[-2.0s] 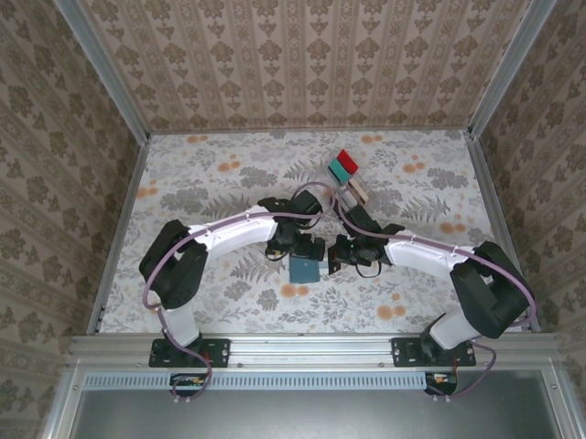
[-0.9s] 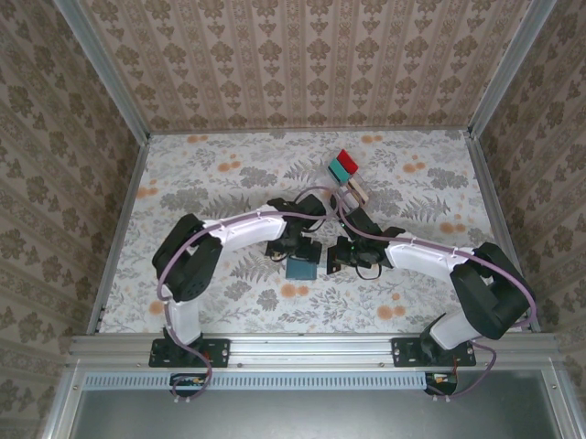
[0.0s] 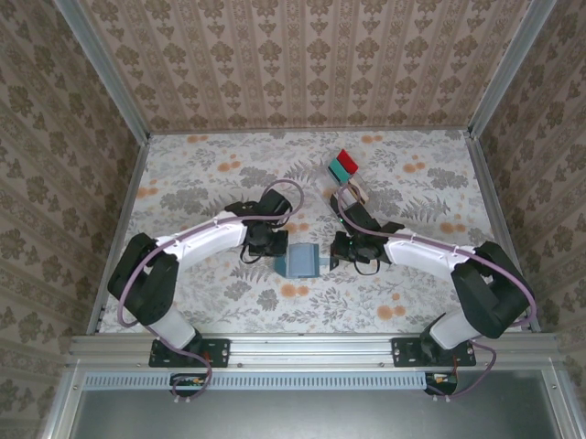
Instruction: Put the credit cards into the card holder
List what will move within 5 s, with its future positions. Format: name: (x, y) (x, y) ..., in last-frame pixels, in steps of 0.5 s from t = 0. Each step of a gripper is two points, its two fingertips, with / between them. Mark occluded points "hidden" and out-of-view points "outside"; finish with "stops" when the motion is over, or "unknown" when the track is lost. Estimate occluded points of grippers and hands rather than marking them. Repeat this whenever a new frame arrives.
black credit card: (334, 256) (325, 247) (321, 251) (321, 252) (309, 250) (304, 255) stops
robot's left gripper: (276, 252)/(277, 252) (282, 251)/(282, 251) (282, 251)/(282, 251) (281, 252)/(282, 252) (284, 254)/(285, 254) (277, 259)/(285, 258) (264, 253)/(283, 249) (276, 261)/(282, 260) stops
robot's right gripper: (338, 251)/(338, 251) (324, 241)/(324, 241) (324, 246)/(325, 246) (323, 247)/(324, 247) (312, 247)/(312, 247) (307, 251)/(308, 251) (307, 252)/(307, 252) (307, 249)/(307, 249) (313, 253)/(313, 253) stops

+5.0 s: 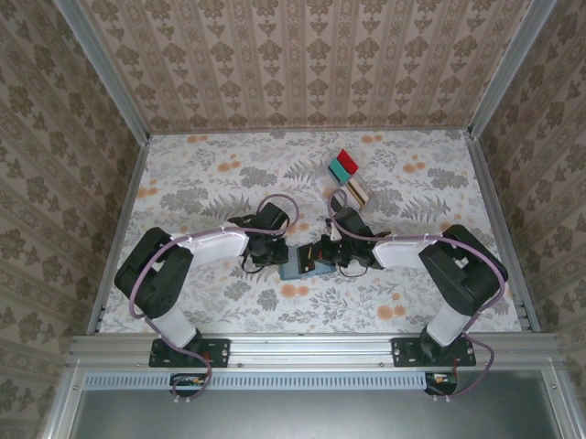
black credit card: (306, 258) (301, 260) (303, 260) (303, 260) (303, 262) (298, 262) (292, 262) stops
robot's right gripper: (310, 257)/(310, 257) (304, 256)/(305, 257) (307, 259)/(311, 260) (303, 259)/(307, 260) (308, 260)/(313, 261) (305, 262)/(307, 263) (297, 261)/(301, 262) (294, 261)/(298, 263) (304, 261)/(309, 262) (318, 260)/(324, 260) (298, 256)/(299, 256)

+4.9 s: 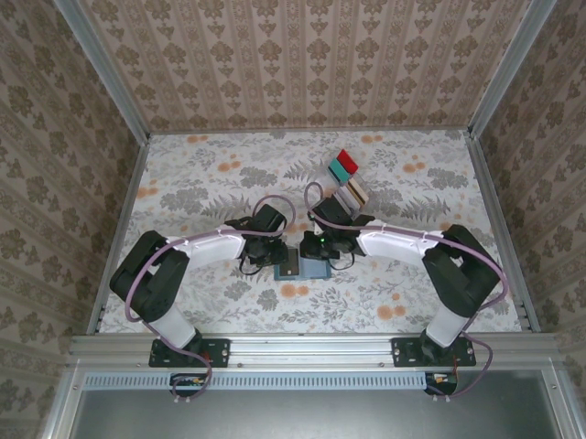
robot's left gripper: (273, 260)/(283, 259) (273, 260)/(283, 259) (273, 260)/(283, 259) (273, 260)/(283, 259) (273, 260)/(283, 259) (273, 260)/(283, 258) (269, 244)/(289, 241) (265, 230)/(293, 223) stops
robot's right gripper: (302, 254)/(304, 254) (298, 262)/(298, 262) (296, 261)/(297, 262) (295, 262)/(296, 263) (298, 257)/(300, 257) (313, 261)/(317, 261) (347, 196)/(358, 196) (345, 200)/(356, 196) (345, 199)/(355, 193) (347, 199)/(355, 192) (350, 195)/(355, 191)

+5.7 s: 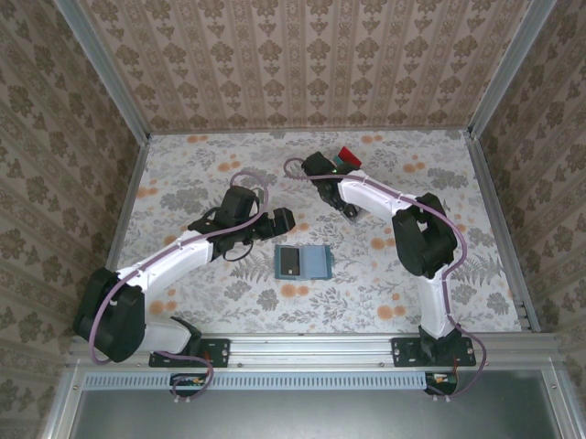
white credit card: hidden hidden hidden hidden hidden hidden hidden hidden (349, 195) (328, 205) (319, 208)
robot's left gripper: (264, 230)/(290, 221) (265, 231)/(291, 221) (265, 232)/(291, 222) (266, 232)/(291, 223) (266, 233)/(292, 223) (267, 233)/(292, 224) (267, 235)/(293, 225) (267, 235)/(293, 225) (269, 231)/(292, 220) (284, 213)/(298, 200) (293, 212)/(301, 202)
robot's right gripper: (351, 193)/(355, 190) (355, 191)/(356, 190) (353, 191)/(354, 190) (356, 190)/(357, 190) (357, 187)/(358, 186) (359, 189)/(361, 188) (358, 190)/(358, 189) (357, 187)/(358, 187) (357, 183)/(357, 183) (332, 205)/(333, 205) (323, 206)/(323, 206)

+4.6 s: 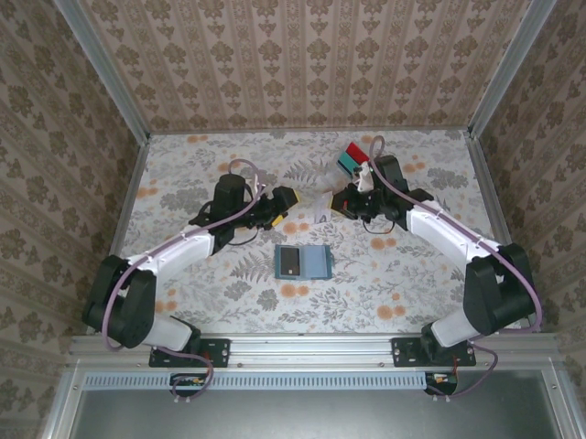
white credit card: (323, 208) (318, 208) (313, 209) (307, 211) (299, 216) (290, 238) (292, 248) (298, 256) (297, 260) (299, 261) (303, 261)
robot's left gripper: (287, 212)/(299, 199) (295, 214)/(302, 204) (300, 209)/(304, 205) (300, 207)/(301, 206) (290, 212)/(290, 211) (282, 230)/(282, 230) (284, 243)/(285, 243) (291, 249)/(291, 249) (288, 256)/(288, 256) (292, 256)/(292, 256) (295, 256)/(295, 256)
robot's right gripper: (330, 206)/(330, 206) (321, 206)/(322, 206) (317, 209)/(317, 209) (317, 210)/(317, 211) (315, 219)/(320, 222) (306, 240)/(312, 242) (319, 252)/(324, 253) (331, 261)/(334, 261) stops

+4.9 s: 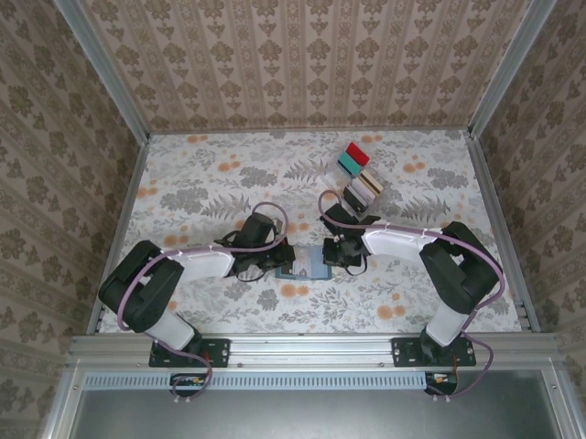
robot's left gripper: (294, 257)/(294, 257) (296, 257)/(300, 256) (296, 256)/(304, 254) (295, 256)/(305, 253) (286, 248)/(301, 244) (273, 236)/(292, 231) (264, 229)/(283, 222) stops
robot's right gripper: (330, 262)/(332, 262) (324, 260)/(326, 260) (323, 260)/(326, 261) (321, 259)/(326, 260) (336, 216)/(352, 219) (368, 168)/(389, 176) (378, 165)/(396, 173) (369, 172)/(385, 180) (357, 181)/(372, 187) (357, 183)/(375, 181) (355, 189)/(369, 184)

